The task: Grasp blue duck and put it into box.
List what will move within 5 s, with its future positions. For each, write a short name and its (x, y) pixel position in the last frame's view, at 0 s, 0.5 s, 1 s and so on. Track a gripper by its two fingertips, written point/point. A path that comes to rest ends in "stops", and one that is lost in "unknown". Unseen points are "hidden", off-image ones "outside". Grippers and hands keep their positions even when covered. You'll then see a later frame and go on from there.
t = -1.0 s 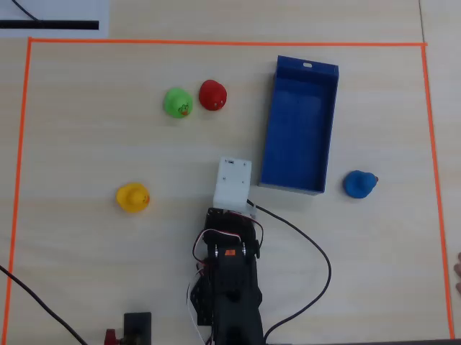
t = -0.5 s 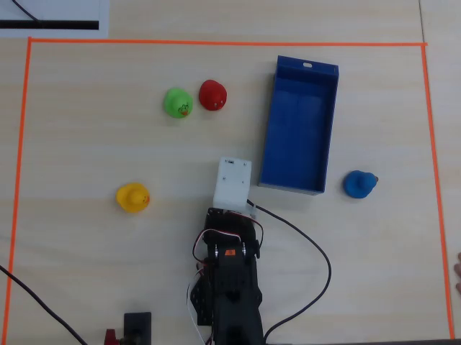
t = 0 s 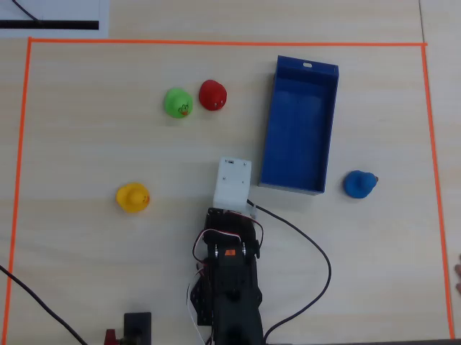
black robot gripper: (228, 199)/(233, 200) (228, 199)/(233, 200) (230, 197)/(235, 198) (253, 180)/(262, 186) (332, 136)/(352, 162) (363, 127)/(385, 160) (361, 142)/(379, 174) (360, 157)/(373, 187) (358, 173)/(370, 193) (361, 149)/(375, 165) (315, 123)/(331, 137)

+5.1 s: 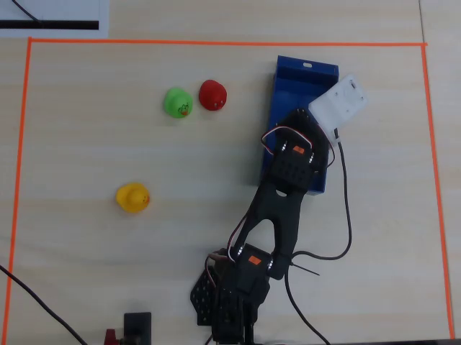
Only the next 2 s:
black robot gripper: (303, 119)/(320, 132) (285, 142)/(301, 154) (235, 177)/(249, 182) (223, 192)/(233, 194) (223, 199)/(228, 200)

